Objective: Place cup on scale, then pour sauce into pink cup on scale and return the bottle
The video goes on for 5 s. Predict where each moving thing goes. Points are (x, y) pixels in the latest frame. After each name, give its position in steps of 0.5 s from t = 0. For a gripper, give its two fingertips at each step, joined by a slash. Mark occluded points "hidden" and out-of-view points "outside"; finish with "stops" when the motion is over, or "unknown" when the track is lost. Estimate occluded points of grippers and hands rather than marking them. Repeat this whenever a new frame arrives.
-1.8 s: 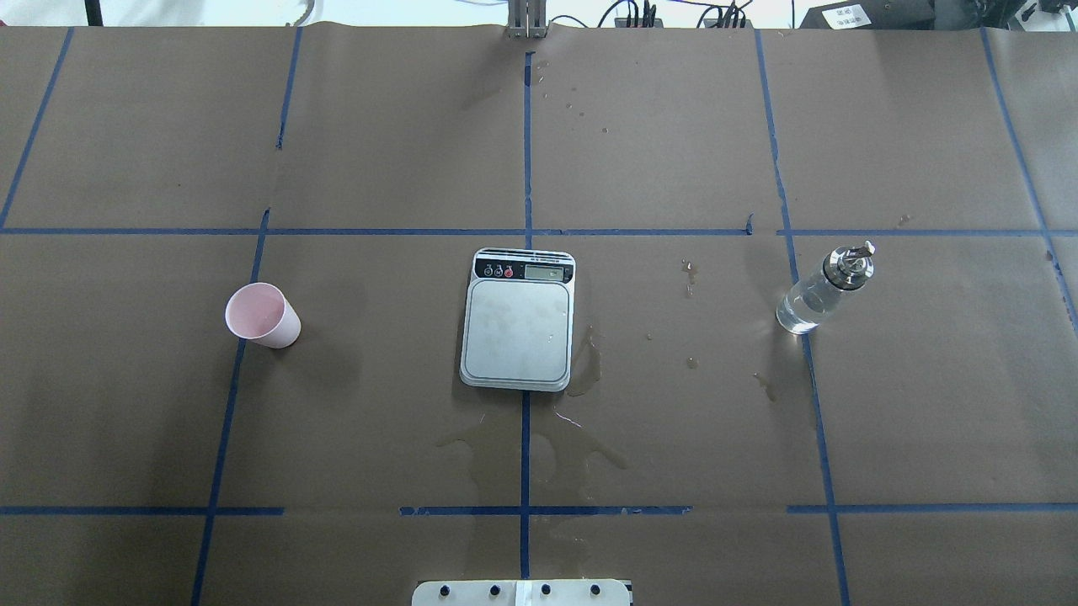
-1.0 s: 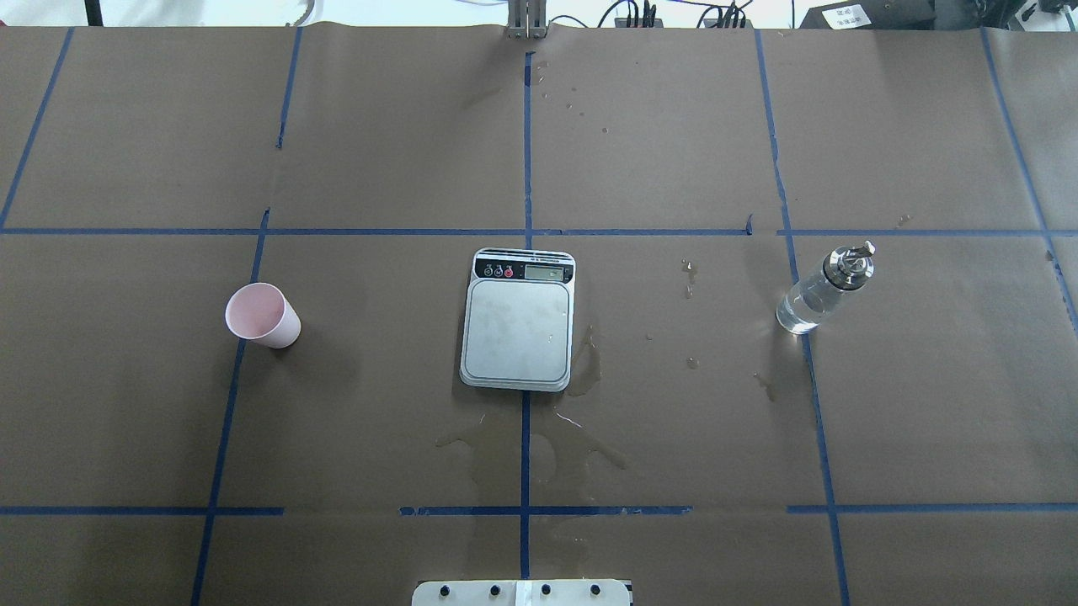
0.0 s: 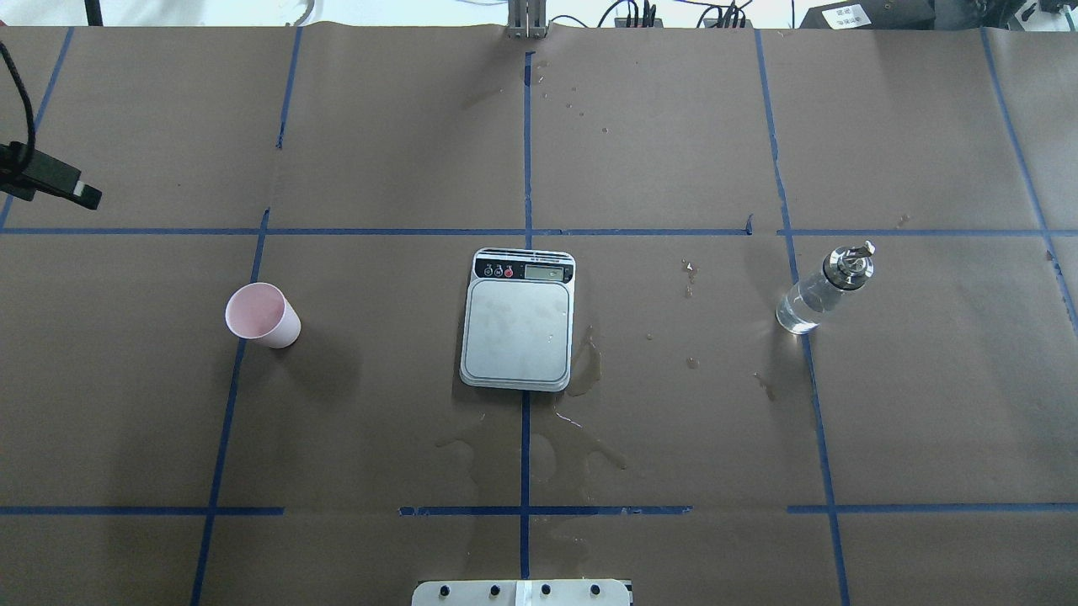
pink cup: (263, 315) (263, 315) (263, 315) (263, 315) (263, 315) (266, 316) (311, 309) (409, 292) (487, 291) (516, 305) (521, 310)
robot's left gripper: (44, 197)/(103, 204) (144, 254)/(209, 243) (190, 302)/(254, 291) (198, 319)/(261, 309) (203, 326)/(262, 317) (241, 325)/(243, 324) (274, 302)/(276, 301) (380, 265)/(383, 264) (462, 308)/(464, 308) (496, 315)/(498, 314) (496, 320)/(498, 319)

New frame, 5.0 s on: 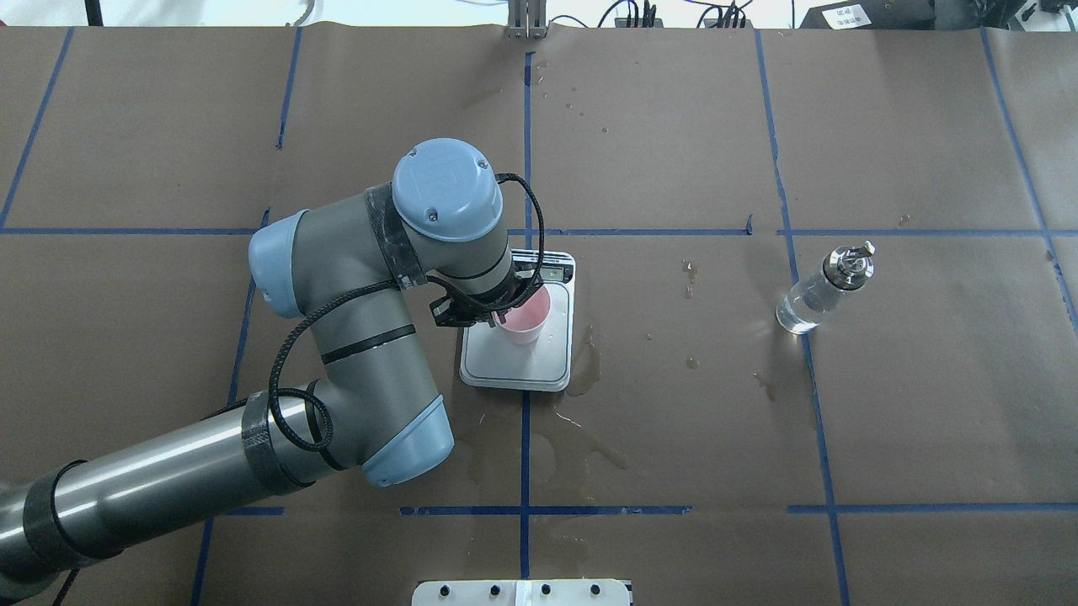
robot's left gripper: (496, 320)/(498, 319) (469, 327)/(519, 308) (460, 323)/(530, 300) (358, 269)/(434, 253) (187, 169)/(269, 170) (28, 113)/(110, 135) outside outside outside outside outside
robot's right gripper: outside outside outside outside (979, 189)/(1061, 204) (902, 262)/(985, 276) (878, 299)/(957, 306) (836, 315)/(906, 318) (820, 312)/(888, 314) (797, 310)/(865, 311) (790, 308)/(856, 308)

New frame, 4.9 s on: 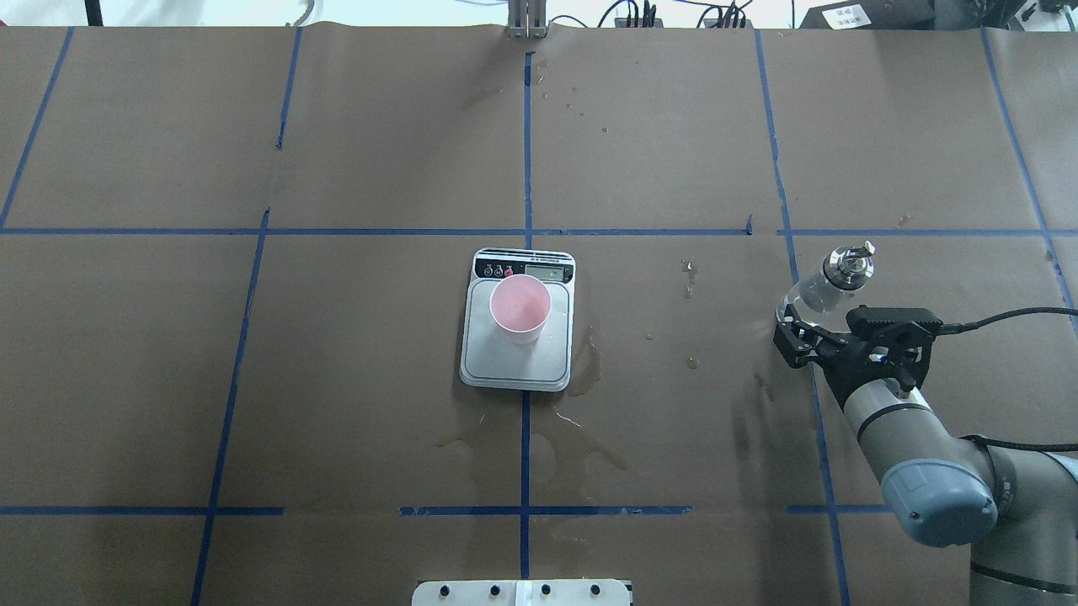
clear glass bottle with metal spout: (824, 291) (824, 291) (824, 291) (823, 285) (821, 266) (819, 231) (766, 208) (711, 219) (674, 235) stops
robot's right gripper: (790, 308)/(856, 309) (788, 299)/(854, 300) (786, 283)/(852, 284) (786, 274)/(849, 276) (800, 247)/(848, 246) (787, 219)/(839, 213) (735, 199)/(788, 183) (682, 218)/(730, 188) (650, 233)/(685, 199) (659, 231)/(679, 197) (661, 237)/(668, 204)

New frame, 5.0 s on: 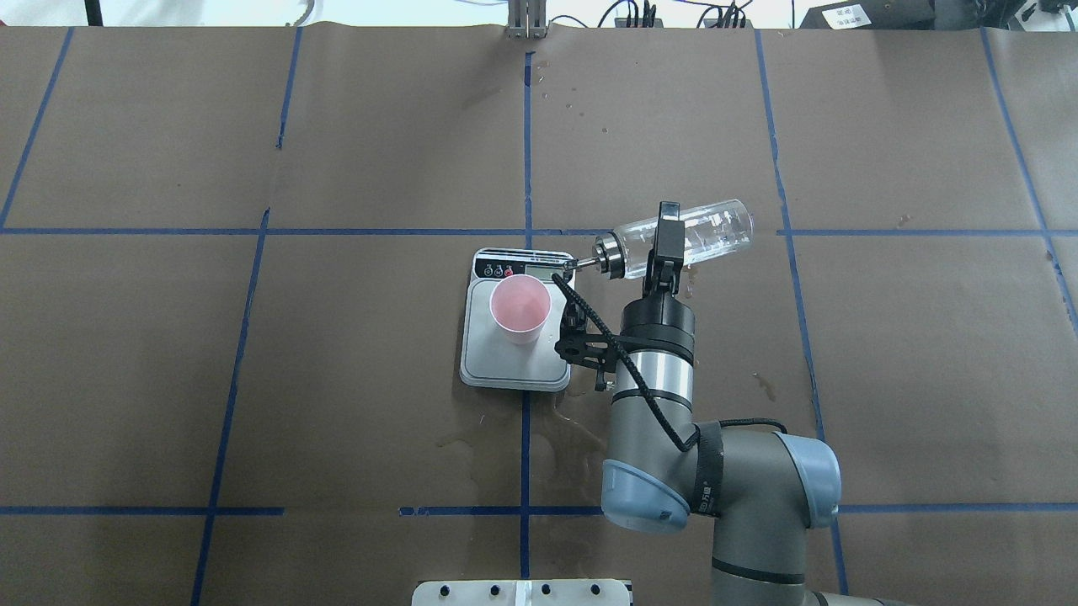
clear glass bottle with metal spout: (674, 241) (670, 230) (667, 219) (665, 210) (664, 205) (662, 209) (659, 219) (656, 228) (652, 244) (660, 241) (668, 236)
robot's right gripper: (661, 237)/(668, 204) (655, 227)/(653, 195) (658, 218)/(649, 188) (662, 208)/(647, 181) (665, 202)/(644, 175) (661, 202)/(641, 175) (658, 206)/(641, 179) (649, 222)/(643, 194) (639, 237)/(647, 209) (634, 241)/(655, 210) (636, 235)/(680, 202)

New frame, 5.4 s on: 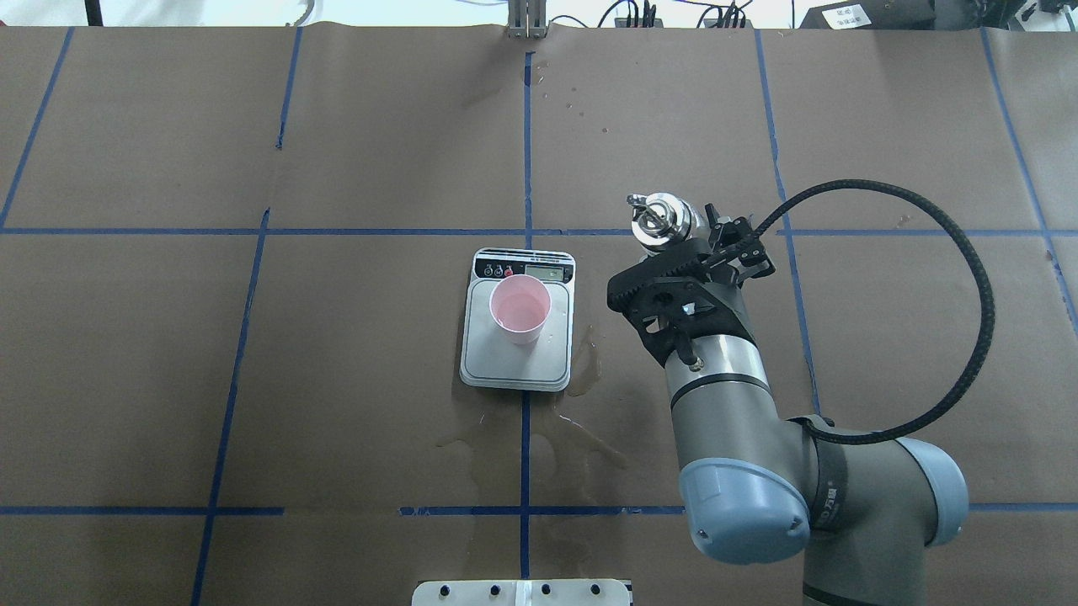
clear glass bottle with metal spout: (684, 244) (729, 264) (758, 270) (784, 275) (810, 279) (823, 278) (822, 280) (821, 284) (822, 289) (826, 298) (827, 300)
robot's right gripper: (655, 238)/(707, 212) (697, 243)/(752, 228) (730, 243)/(782, 231) (756, 253)/(806, 247) (780, 263)/(827, 260) (796, 264)/(842, 262) (793, 266)/(839, 264) (789, 270)/(838, 268) (785, 277)/(850, 273) (784, 292)/(851, 286) (806, 328)/(879, 320)

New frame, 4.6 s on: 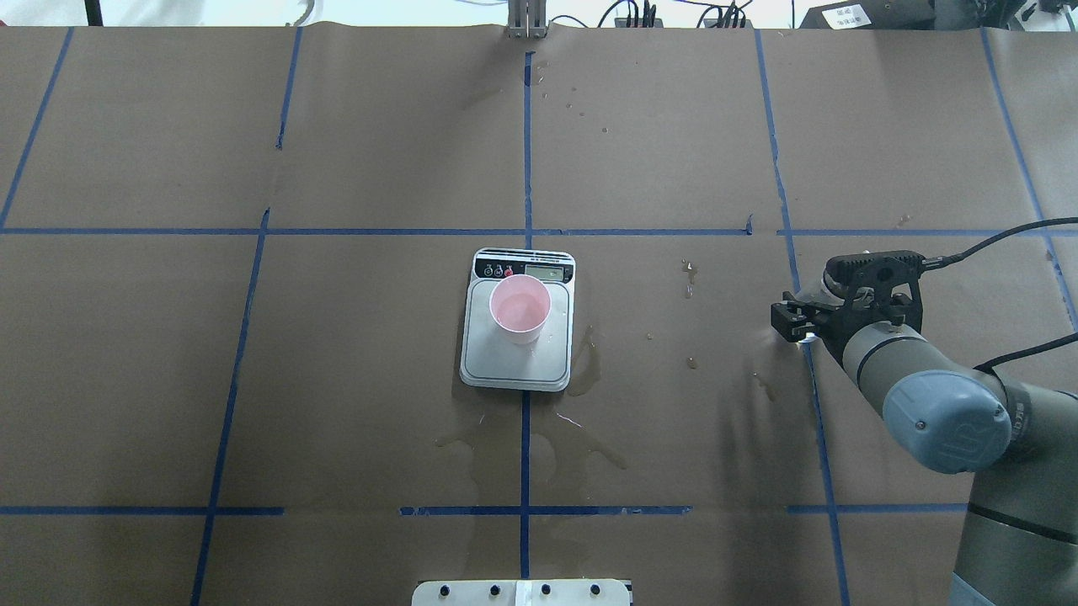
robot's right gripper: (786, 297)/(855, 291) (811, 338)/(885, 329) (825, 366)/(904, 355) (881, 355)/(968, 336) (1042, 261)/outside outside outside outside stops

